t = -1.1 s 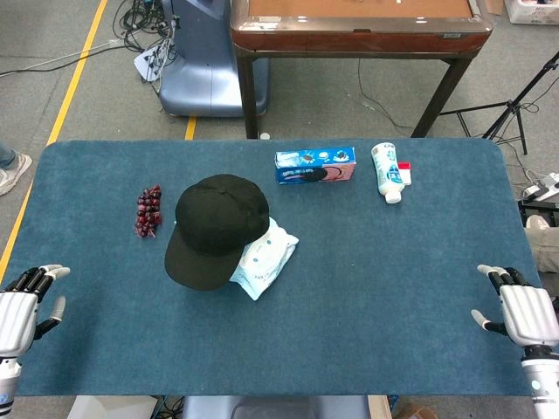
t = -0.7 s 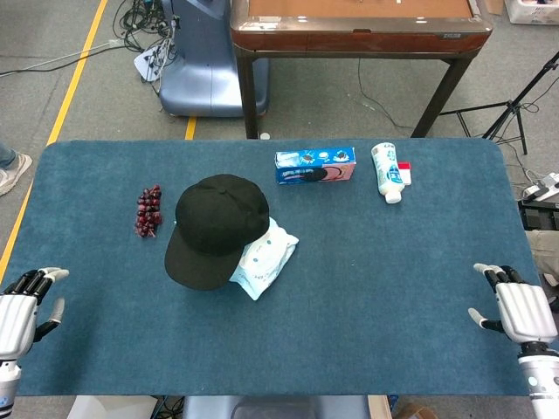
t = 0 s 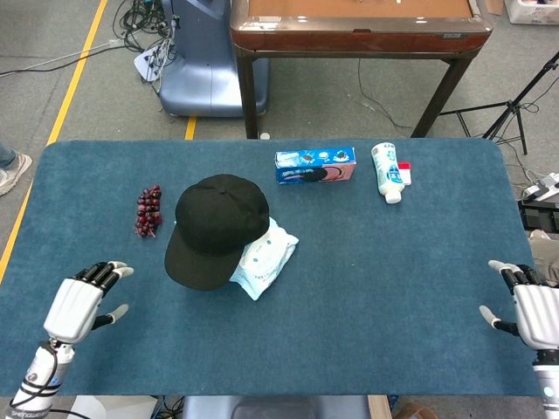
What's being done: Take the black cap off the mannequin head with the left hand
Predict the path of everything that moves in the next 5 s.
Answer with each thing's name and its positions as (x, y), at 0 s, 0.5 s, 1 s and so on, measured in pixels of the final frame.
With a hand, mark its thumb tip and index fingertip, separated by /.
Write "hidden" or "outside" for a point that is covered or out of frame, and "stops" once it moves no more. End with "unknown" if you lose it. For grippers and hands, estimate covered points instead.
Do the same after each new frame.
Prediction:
black cap: (217, 230) (217, 230) (217, 230) (217, 230) (217, 230) (220, 229) (220, 227) (221, 226) (221, 225) (221, 223) (223, 216)
left robot hand: (128, 306)/(133, 271) (161, 298)/(170, 264) (180, 293)/(190, 262) (190, 290)/(199, 263) (193, 287)/(198, 264) (195, 285)/(199, 261) (194, 283)/(200, 262) (192, 280)/(197, 267) (191, 277)/(191, 269) (185, 271)/(186, 263) (194, 258)/(195, 251)
right robot hand: (480, 307)/(489, 263) (489, 305)/(500, 262) stops

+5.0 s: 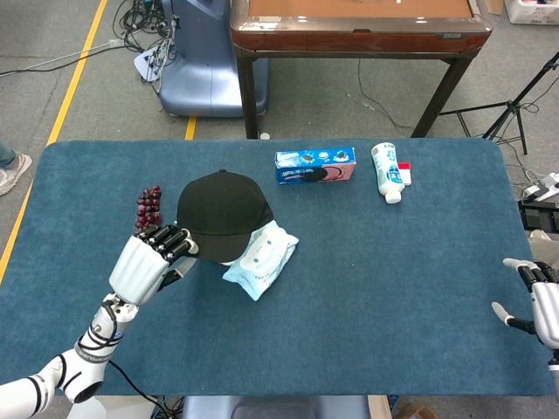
black cap: (223, 216) (224, 207) (224, 206) (226, 198) (227, 190) (227, 182) (217, 167) (171, 153) (124, 158) (102, 198) (100, 234)
left robot hand: (195, 258)/(196, 251) (198, 245)/(197, 238) (197, 241)/(198, 233) (195, 227)/(198, 218) (191, 213)/(195, 203) (190, 202)/(194, 192) (187, 183)/(188, 175) (147, 159)/(146, 151) (102, 176)/(99, 166) (90, 232)/(90, 221) (93, 269)/(95, 254)

